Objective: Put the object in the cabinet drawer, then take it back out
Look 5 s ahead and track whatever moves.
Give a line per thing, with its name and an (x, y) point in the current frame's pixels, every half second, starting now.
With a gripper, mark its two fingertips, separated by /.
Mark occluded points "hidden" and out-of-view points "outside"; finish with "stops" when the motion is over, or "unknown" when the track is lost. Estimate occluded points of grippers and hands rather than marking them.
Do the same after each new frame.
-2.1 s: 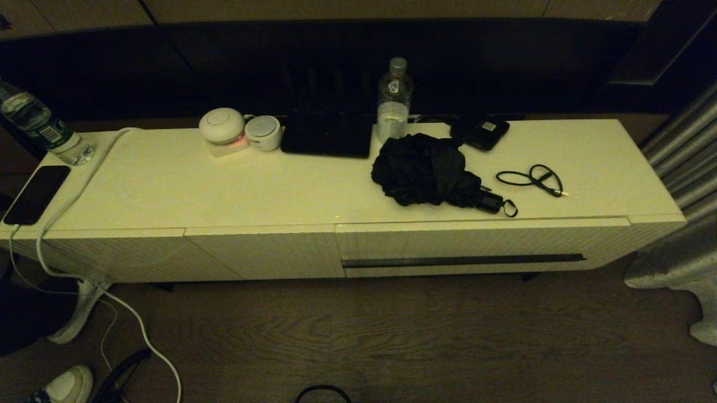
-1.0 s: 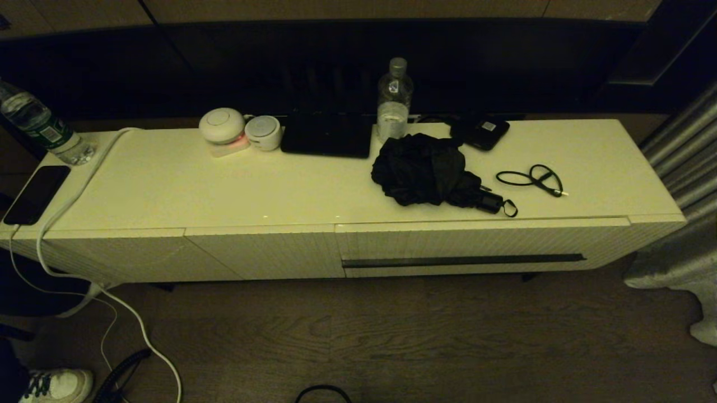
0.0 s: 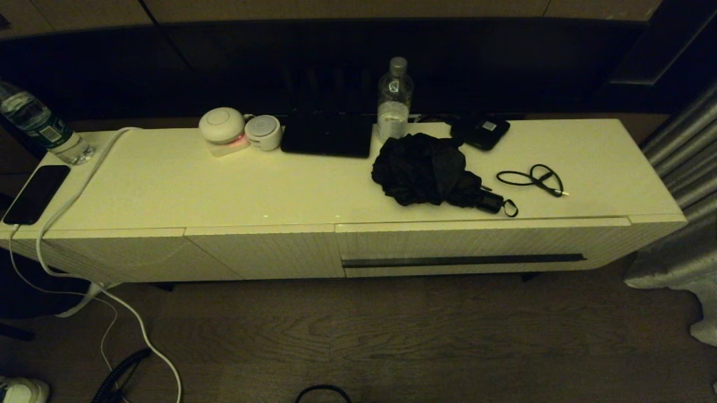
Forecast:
robot's right gripper: outside (595, 245)/(595, 243) (510, 260)/(510, 258) (505, 286)/(505, 284) (511, 284)/(511, 283) (508, 300)/(508, 299) (492, 300)/(492, 299) (506, 314)/(506, 313) (516, 343)/(513, 318) (505, 348)/(500, 303) (503, 346)/(495, 296)

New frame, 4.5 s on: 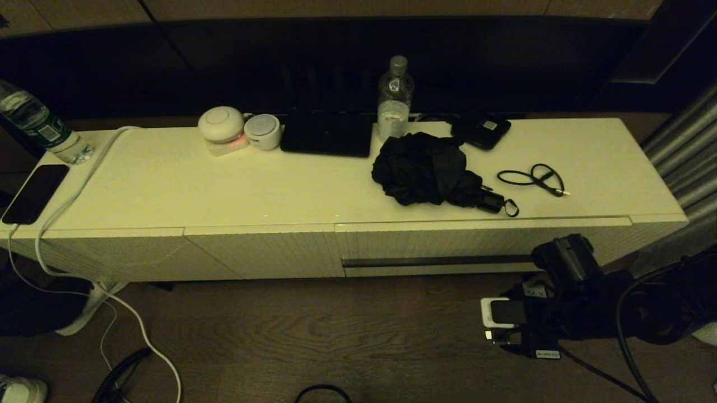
white cabinet drawer: (473, 242) (473, 242) (473, 242) (473, 242) (473, 242) (473, 242) (473, 242) (473, 242) (477, 249) (480, 259) (482, 263)
robot's right gripper: (505, 348)/(500, 303) (504, 347)/(496, 297) (486, 334)/(481, 285) (485, 319)/(480, 272) (479, 309)/(475, 264) (477, 303)/(474, 259) (476, 302)/(473, 258) (478, 311)/(475, 267) (485, 331)/(481, 284) (497, 359)/(490, 307) (503, 368)/(496, 313)

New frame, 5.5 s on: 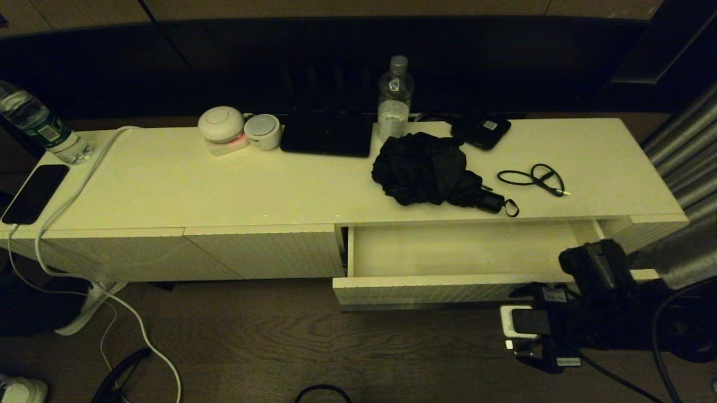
white cabinet drawer: (482, 263) (482, 263) (482, 263) (482, 263) (482, 263) (482, 263) (482, 264) (483, 266) (486, 273) (489, 284) (492, 293)
robot's right gripper: (523, 364)/(515, 302) (575, 375)/(559, 299) (550, 325)/(544, 290) (509, 268)/(509, 267) (499, 256)/(499, 255) (487, 249)/(487, 248) (484, 258)/(484, 257) (495, 282)/(495, 280) (503, 306)/(503, 305) (511, 332)/(511, 331) (516, 353)/(516, 351)

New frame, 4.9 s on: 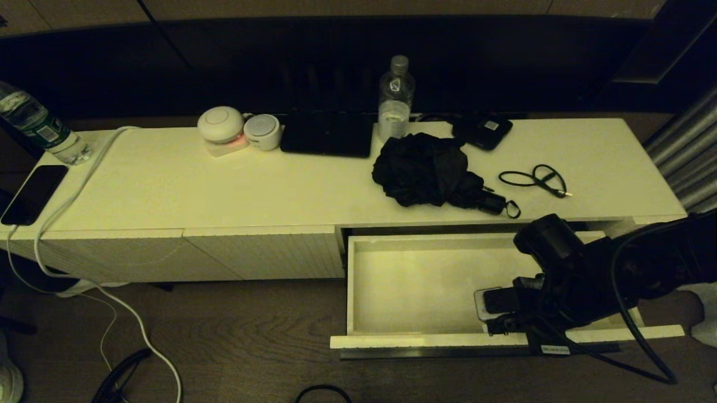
robot's right gripper: (516, 352)/(515, 350) (517, 330)/(516, 329) (532, 252)/(532, 251) (506, 211)/(506, 209) (493, 214)/(493, 212) (485, 208)/(485, 207) (477, 221)/(483, 209) (465, 229)/(482, 195) (462, 213)/(477, 170) (459, 198)/(475, 153) (451, 198)/(466, 153)

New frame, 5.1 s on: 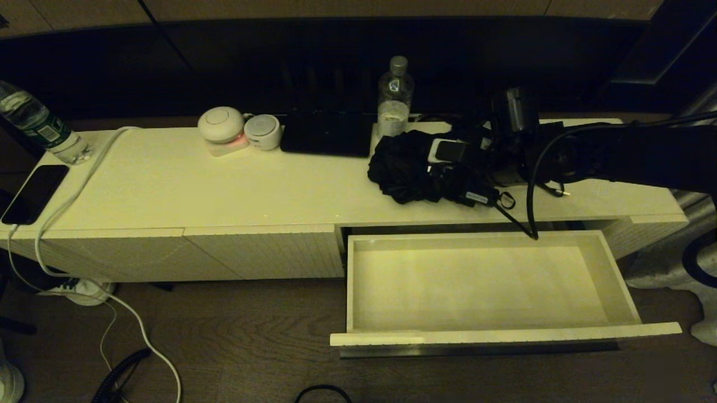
black folded umbrella: (427, 170) (425, 168) (425, 168) (425, 167) (425, 165) (425, 164) (427, 164) (430, 164) (443, 171) (464, 187) (482, 214)
robot's right gripper: (450, 197)/(465, 152) (449, 199)/(464, 153) (452, 211)/(467, 167) (450, 206)/(468, 162) (447, 201)/(466, 157) (451, 188)/(461, 165) (454, 191)/(461, 175) (458, 189)/(465, 172) (474, 193)/(481, 174) (499, 194)/(506, 175) (527, 228)/(533, 206)

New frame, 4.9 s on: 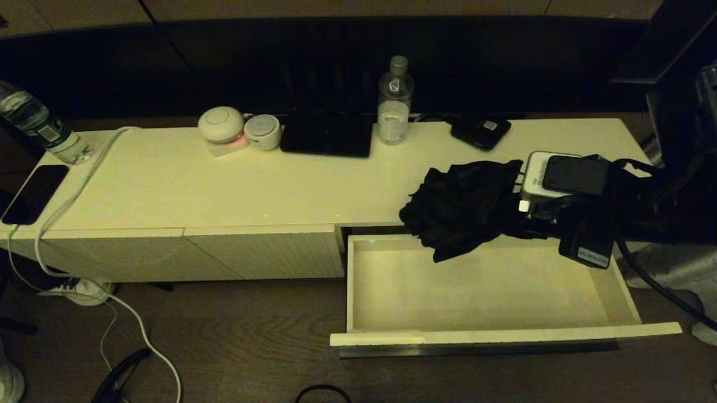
black folded umbrella: (482, 209) (483, 242) (469, 258) (461, 258) (470, 265) (472, 264) (473, 263) (476, 265) (479, 269) stops
robot's right gripper: (525, 226)/(531, 205) (525, 264)/(530, 242) (502, 277)/(508, 259) (485, 276)/(491, 260) (504, 288)/(511, 274) (505, 280)/(510, 267) (504, 276)/(509, 263) (517, 282)/(523, 268) (503, 291)/(514, 265) (503, 281)/(522, 242) (552, 264)/(594, 221)

